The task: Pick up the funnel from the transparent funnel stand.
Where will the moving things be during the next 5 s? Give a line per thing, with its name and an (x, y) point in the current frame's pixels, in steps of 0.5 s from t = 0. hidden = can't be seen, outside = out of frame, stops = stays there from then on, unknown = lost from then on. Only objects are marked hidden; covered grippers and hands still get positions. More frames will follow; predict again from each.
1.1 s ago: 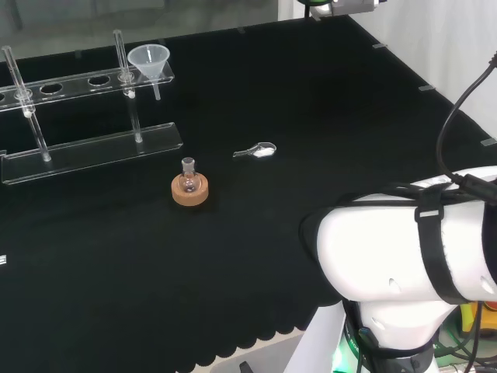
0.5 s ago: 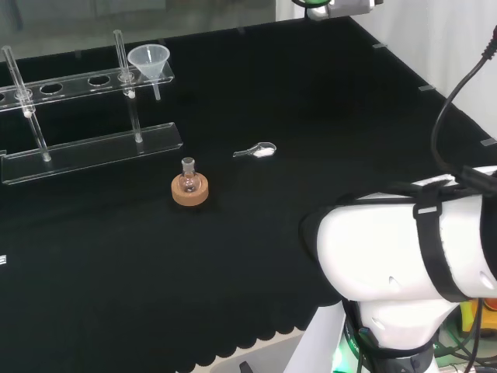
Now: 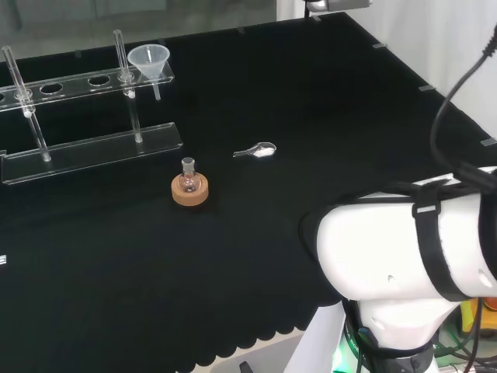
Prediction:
robot's hand: outside outside outside outside (174, 11) (159, 23) (147, 36) (138, 48) (136, 52) (136, 56) (136, 62)

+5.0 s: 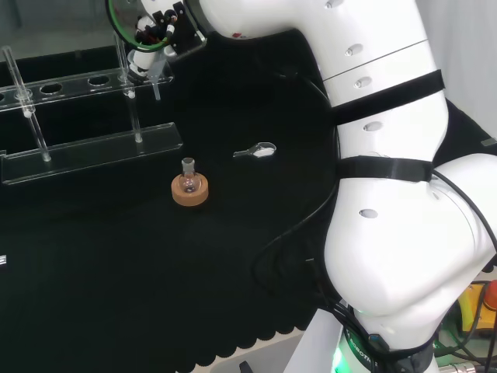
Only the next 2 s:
translucent plastic funnel: (150, 63) (151, 64) (152, 64) (149, 47) (151, 32)
robot's hand: (136, 62) (144, 66) (154, 68) (145, 47) (149, 35)

